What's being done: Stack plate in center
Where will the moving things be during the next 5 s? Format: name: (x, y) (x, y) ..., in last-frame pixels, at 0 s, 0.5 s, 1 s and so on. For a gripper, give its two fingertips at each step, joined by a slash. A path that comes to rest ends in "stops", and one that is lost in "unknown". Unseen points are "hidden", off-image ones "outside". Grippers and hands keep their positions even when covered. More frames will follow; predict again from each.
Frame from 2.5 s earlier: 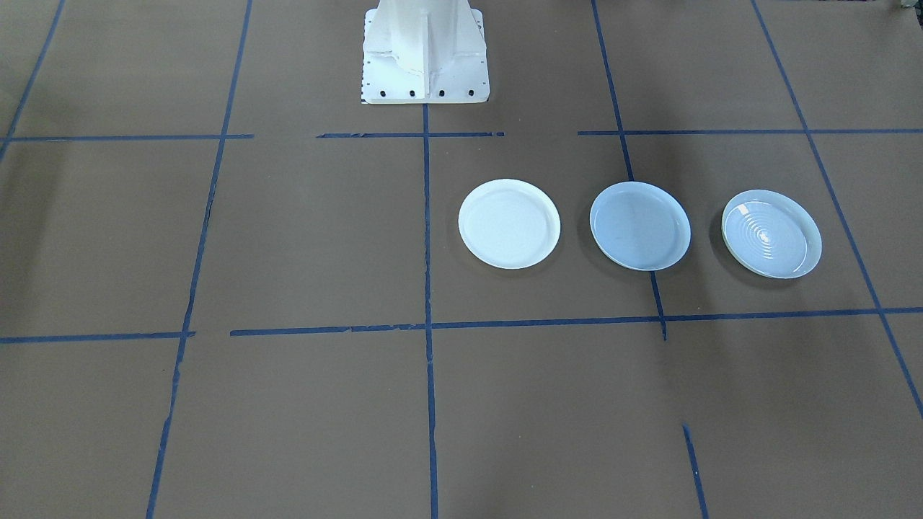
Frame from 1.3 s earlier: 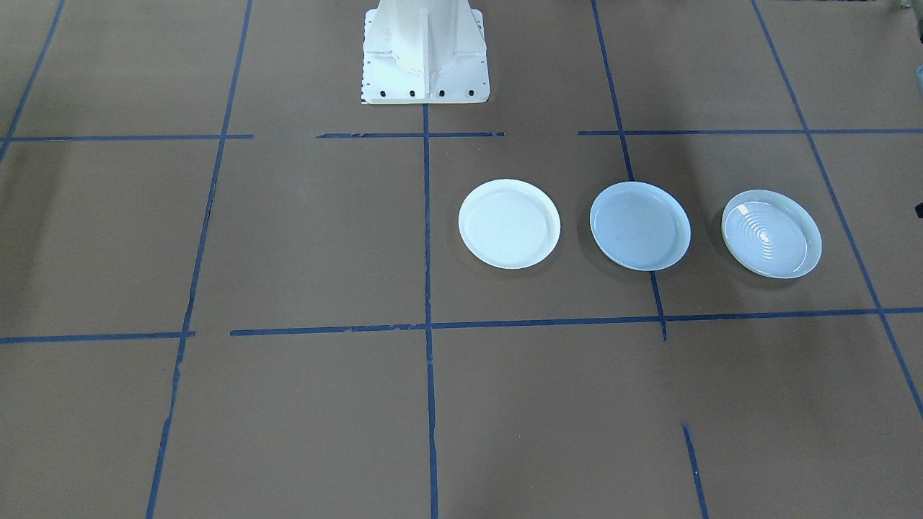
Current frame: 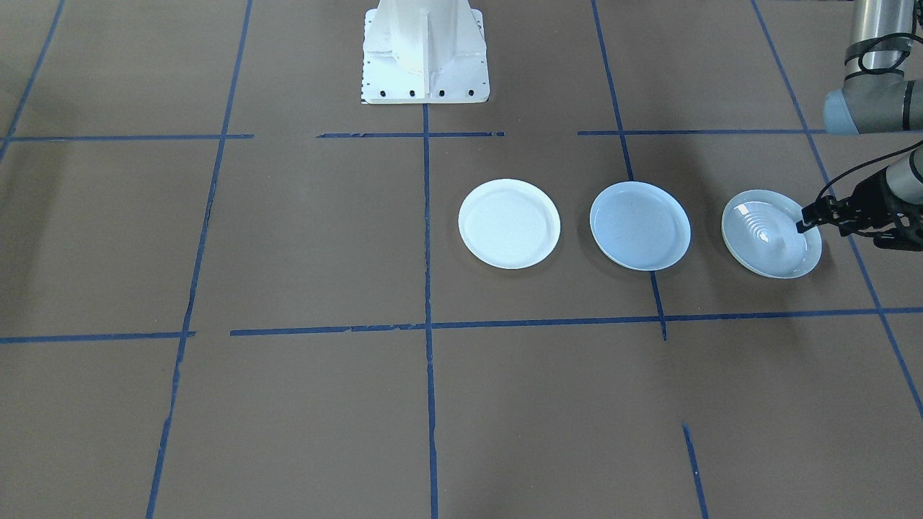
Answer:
light blue plate: (772, 234) (767, 229) (762, 225) (757, 220) (755, 218) (739, 216) (671, 214) (652, 224) (646, 226) stops
black robot gripper: (802, 213)/(798, 229) (801, 214)/(799, 227) (801, 215)/(800, 224) (800, 216)/(800, 222) (799, 211)/(799, 216) (784, 205)/(784, 211) (716, 201)/(716, 209) (696, 211)/(697, 217) (653, 211)/(654, 220) (604, 209)/(605, 221) (555, 207)/(555, 222)

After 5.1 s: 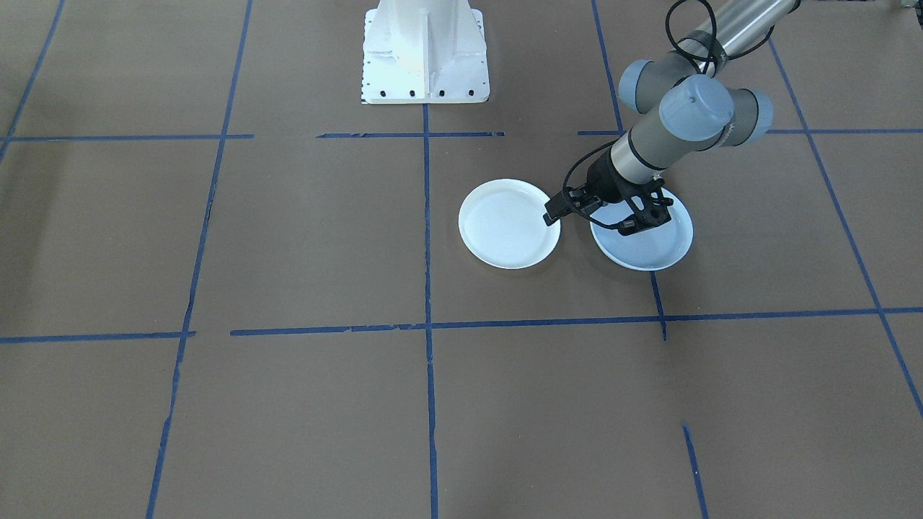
white plate: (509, 223) (509, 223) (504, 231) (526, 213) (557, 198) (598, 207) (640, 215) (649, 221) (642, 223) stops
black robot gripper: (547, 206)/(547, 222) (537, 206)/(539, 221) (543, 210)/(544, 217) (571, 197)/(572, 203) (604, 187)/(606, 194) (645, 197)/(646, 203) (685, 206)/(686, 212) (698, 210)/(701, 216) (731, 210)/(733, 219) (802, 212)/(802, 224) (873, 214)/(871, 228)

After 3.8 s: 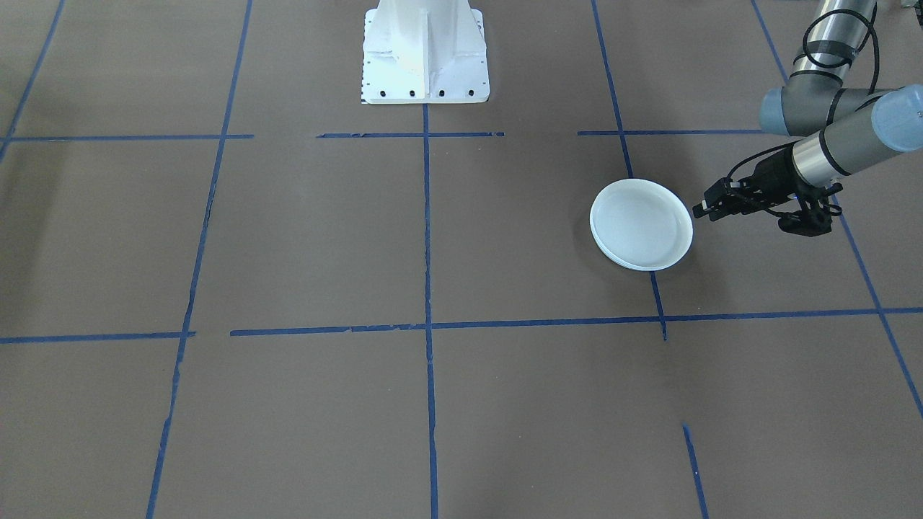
black robot gripper: (695, 209)/(698, 216) (766, 211)/(767, 221) (837, 213)/(836, 226) (904, 215)/(901, 231) outside outside outside outside outside outside outside

